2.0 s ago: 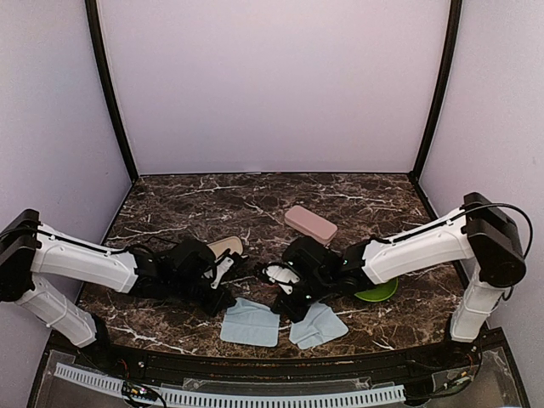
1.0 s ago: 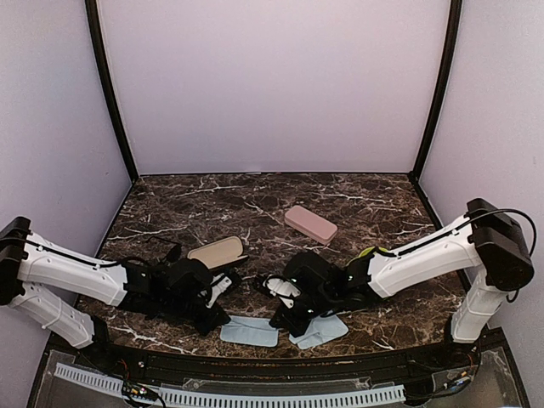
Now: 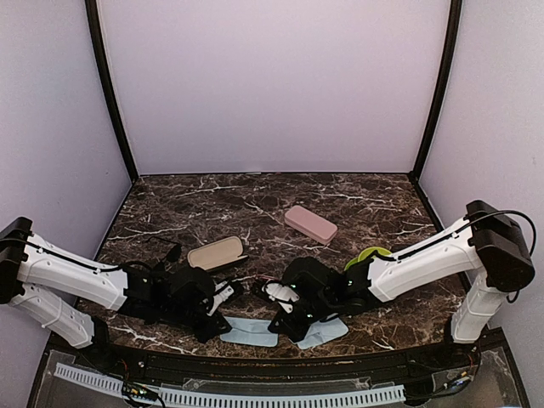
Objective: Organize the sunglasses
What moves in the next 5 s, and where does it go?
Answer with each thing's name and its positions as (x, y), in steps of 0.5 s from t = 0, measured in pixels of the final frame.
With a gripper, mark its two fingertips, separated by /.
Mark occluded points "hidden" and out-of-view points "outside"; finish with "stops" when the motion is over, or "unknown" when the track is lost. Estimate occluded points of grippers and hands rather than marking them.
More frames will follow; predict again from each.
robot's left gripper: (226, 324)/(230, 329) (224, 325)/(232, 334) (222, 322)/(231, 333) (217, 315)/(228, 324) (218, 284)/(230, 289) (222, 256)/(234, 260) (230, 256)/(242, 262) (239, 262)/(247, 266) (234, 268)/(241, 271) (230, 272)/(240, 279) (235, 278)/(245, 287)
robot's right gripper: (270, 330)/(270, 329) (271, 334)/(272, 334) (269, 346)/(272, 341) (272, 329)/(279, 322) (274, 317)/(283, 310) (273, 318)/(283, 312) (273, 322)/(282, 315) stops

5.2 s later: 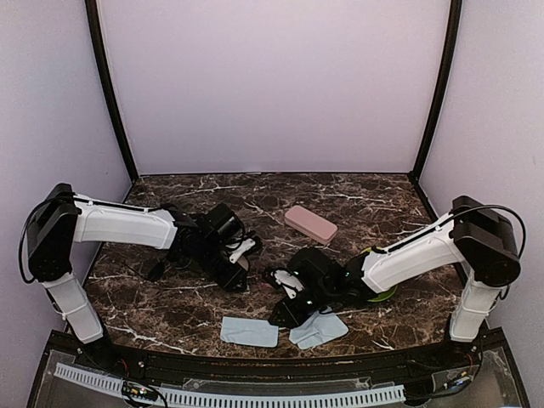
robot's left gripper: (236, 281)/(245, 289) (226, 268)/(238, 279) (200, 238)/(215, 244) (199, 239)/(212, 243) (201, 245)/(210, 248) (201, 251)/(207, 254) (200, 258)/(204, 260) (198, 260)/(205, 263) (187, 246)/(199, 249) (183, 259)/(197, 262) (189, 258)/(196, 261)

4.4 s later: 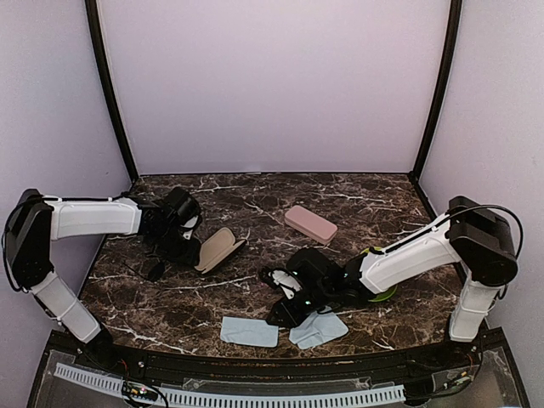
black glasses case with beige lining: (218, 252) (219, 257) (219, 263) (219, 268) (223, 278) stops
robot's left gripper: (183, 258)/(197, 262) (189, 258)/(197, 261) (193, 257)/(196, 258) (190, 265)/(192, 267) (194, 271)/(195, 273) (200, 261)/(203, 270) (196, 245)/(203, 258) (199, 252)/(210, 262) (208, 292)/(220, 300) (216, 308)/(227, 316) (224, 316)/(232, 322)

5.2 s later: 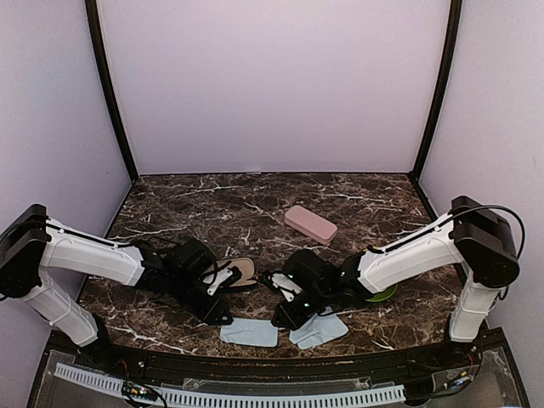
smooth light blue cleaning cloth: (250, 331) (248, 330) (245, 323) (234, 295) (227, 283) stops
robot's left gripper: (225, 317)/(231, 322) (225, 320)/(228, 322) (224, 312)/(224, 312) (208, 287)/(209, 287) (203, 274)/(203, 275) (202, 276)/(203, 276) (203, 276)/(204, 276) (203, 278)/(204, 278) (203, 280)/(206, 282) (194, 278)/(204, 283) (192, 273)/(204, 278)
robot's right gripper: (273, 324)/(277, 321) (274, 322)/(274, 322) (269, 315)/(269, 315) (253, 280)/(253, 279) (246, 269)/(247, 269) (243, 268)/(244, 268) (244, 271)/(244, 271) (245, 276)/(245, 276) (244, 279)/(247, 277) (241, 277)/(249, 272) (238, 271)/(247, 265)

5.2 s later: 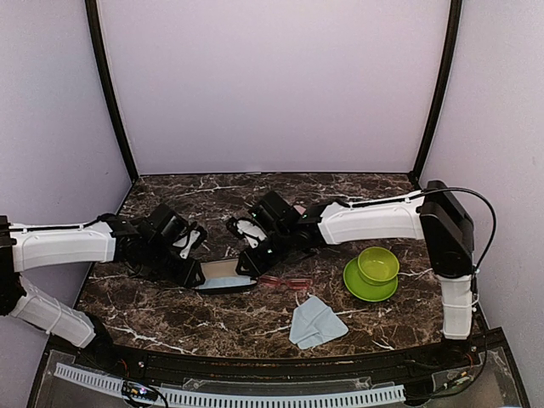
robot's left gripper: (195, 278)/(204, 281) (203, 291)/(209, 294) (204, 298)/(210, 301) (200, 296)/(208, 299) (191, 272)/(201, 276) (163, 244)/(178, 245) (146, 241)/(163, 238) (131, 257)/(153, 248) (126, 274)/(145, 262) (134, 276)/(146, 268) (138, 273)/(142, 271)
robot's right gripper: (238, 272)/(244, 268) (239, 288)/(244, 285) (245, 301)/(249, 298) (243, 300)/(248, 297) (236, 293)/(241, 290) (234, 286)/(241, 281) (239, 263)/(247, 258) (246, 271)/(254, 265) (253, 270)/(259, 265) stops

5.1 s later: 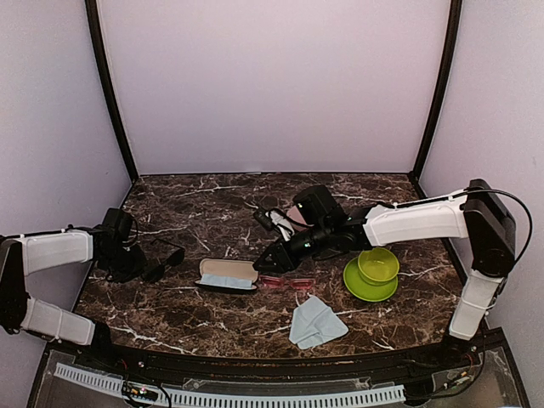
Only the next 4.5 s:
dark thin-framed sunglasses: (159, 261) (166, 248) (173, 234) (190, 231) (206, 234) (213, 236) (214, 236) stops
robot's left gripper: (139, 272)/(142, 271) (135, 258)/(136, 257) (136, 238)/(138, 237) (170, 233)/(172, 233) (183, 233)/(185, 233) (188, 233)/(190, 233) (189, 234)/(190, 234) stops
robot's right gripper: (255, 267)/(261, 262) (256, 266)/(261, 262) (246, 247)/(253, 242) (229, 218)/(242, 213) (230, 220)/(239, 218) (234, 239)/(243, 239) (232, 235)/(241, 235) (233, 230)/(238, 231) (228, 237)/(234, 236) (236, 238)/(252, 238)

